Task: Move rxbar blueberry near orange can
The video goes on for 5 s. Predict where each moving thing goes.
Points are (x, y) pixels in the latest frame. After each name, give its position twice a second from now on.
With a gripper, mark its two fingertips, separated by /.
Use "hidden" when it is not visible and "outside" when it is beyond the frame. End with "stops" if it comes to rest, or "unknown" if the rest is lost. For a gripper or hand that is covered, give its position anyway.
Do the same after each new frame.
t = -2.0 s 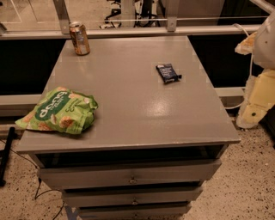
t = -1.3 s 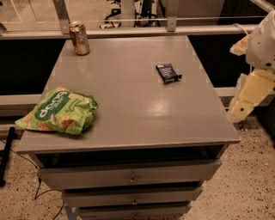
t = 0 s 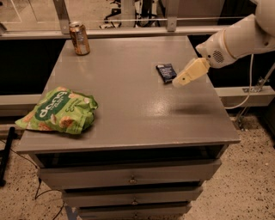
dark blue rxbar blueberry: (168, 73) (168, 73) (168, 72) (169, 71) (169, 70) (168, 65) (167, 60) (160, 57) (153, 58) (140, 58) (123, 55)
robot gripper with yellow fingers: (175, 84)/(196, 48) (169, 82)/(189, 47) (167, 80)/(184, 51) (167, 78)/(179, 58) (168, 76)/(174, 65) (166, 66)/(169, 59) (165, 57)/(165, 53) (156, 47)/(156, 44) (147, 48)/(147, 44) (132, 48)/(132, 44) (113, 46)/(114, 43)

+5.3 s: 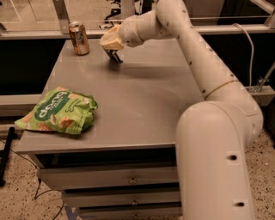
dark blue rxbar blueberry: (112, 54) (108, 55) (107, 56) (104, 56) (102, 56) stops
robot gripper with yellow fingers: (101, 44)/(101, 41) (93, 49)/(93, 46) (91, 53)/(91, 49) (88, 54)/(88, 51) (86, 55)/(85, 51) (85, 55)/(85, 51) (85, 55)/(83, 52) (90, 61)/(84, 44) (96, 66)/(85, 35) (103, 68)/(90, 27) (110, 62)/(103, 18)

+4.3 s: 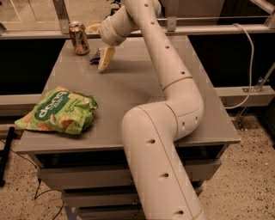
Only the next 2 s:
robot gripper with yellow fingers: (100, 70)/(86, 30) (108, 64)/(99, 21) (122, 54)/(119, 16) (139, 41)/(144, 13) (157, 28)/(168, 10)

